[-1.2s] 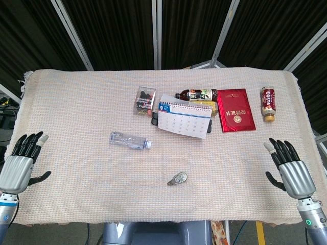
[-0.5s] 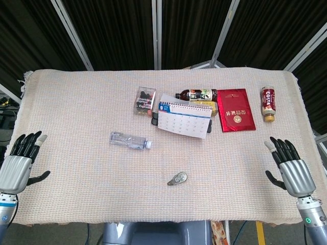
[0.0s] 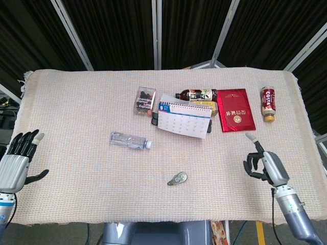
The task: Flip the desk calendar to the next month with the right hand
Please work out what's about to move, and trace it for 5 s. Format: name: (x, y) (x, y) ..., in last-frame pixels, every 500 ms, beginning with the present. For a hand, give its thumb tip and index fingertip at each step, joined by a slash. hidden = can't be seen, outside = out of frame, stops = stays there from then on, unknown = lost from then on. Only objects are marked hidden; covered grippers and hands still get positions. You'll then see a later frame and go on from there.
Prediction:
spiral desk calendar: (184, 117) (184, 117) (184, 117) (184, 116) (184, 115) (184, 114) (180, 111) (177, 110) (176, 108) (176, 105) (178, 102)
flat black weight: (182, 122) (182, 122) (182, 122) (182, 122) (182, 122) (182, 122) (179, 121) (176, 120) stops
left robot hand: (49, 170)/(43, 134) (50, 170)/(45, 133) (51, 169)/(46, 133) (51, 169)/(47, 132) (52, 168)/(48, 132) (52, 168)/(49, 131) stops
right robot hand: (244, 162)/(246, 134) (215, 159)/(215, 137) (204, 157)/(204, 138) (200, 155)/(200, 137) (198, 149)/(199, 132) (195, 142)/(197, 127) (189, 137)/(190, 123) (182, 130)/(182, 116) (188, 119)/(183, 104) (199, 107)/(191, 91) (196, 109)/(197, 82)

